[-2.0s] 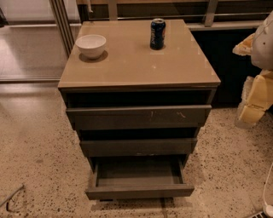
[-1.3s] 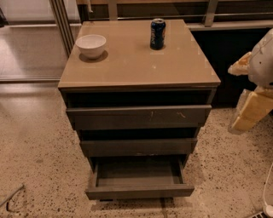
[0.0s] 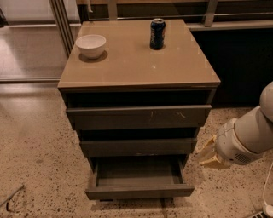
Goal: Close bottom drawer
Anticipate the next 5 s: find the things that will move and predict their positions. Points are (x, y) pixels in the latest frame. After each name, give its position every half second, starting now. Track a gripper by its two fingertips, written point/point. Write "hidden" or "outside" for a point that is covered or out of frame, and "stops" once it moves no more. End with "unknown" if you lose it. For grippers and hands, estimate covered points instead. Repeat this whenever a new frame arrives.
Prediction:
robot gripper with yellow fingers: (199, 163)/(197, 158) (197, 180)/(196, 176) (195, 198)/(195, 194) (192, 203)/(191, 198) (193, 202)/(192, 198) (187, 195)/(186, 191) (181, 189)/(180, 184) (176, 187)/(175, 183) (175, 192)/(174, 188) (174, 196)/(174, 192) (172, 202)/(172, 199)

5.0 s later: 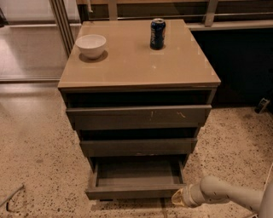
dark gray drawer: (139, 177) (139, 177) (139, 177) (139, 177) (139, 177) (139, 177) (139, 176) (139, 173) (139, 169) (139, 165) (139, 162)
robot gripper with yellow fingers: (172, 202)/(172, 199) (170, 206)/(170, 202) (168, 206)/(168, 202) (167, 206)/(167, 202) (166, 202)/(166, 198) (165, 197)/(165, 194) (164, 195)/(165, 192) (165, 191)/(166, 188) (165, 186)/(167, 184) (166, 181)/(168, 179) (167, 177)/(168, 174)

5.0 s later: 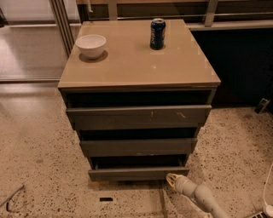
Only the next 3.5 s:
dark gray drawer: (139, 162) (139, 159) (138, 156) stops
robot gripper with yellow fingers: (167, 177)/(168, 174) (166, 173)/(168, 171) (165, 171)/(167, 168) (165, 175)/(166, 172) (166, 184)/(166, 181) stops

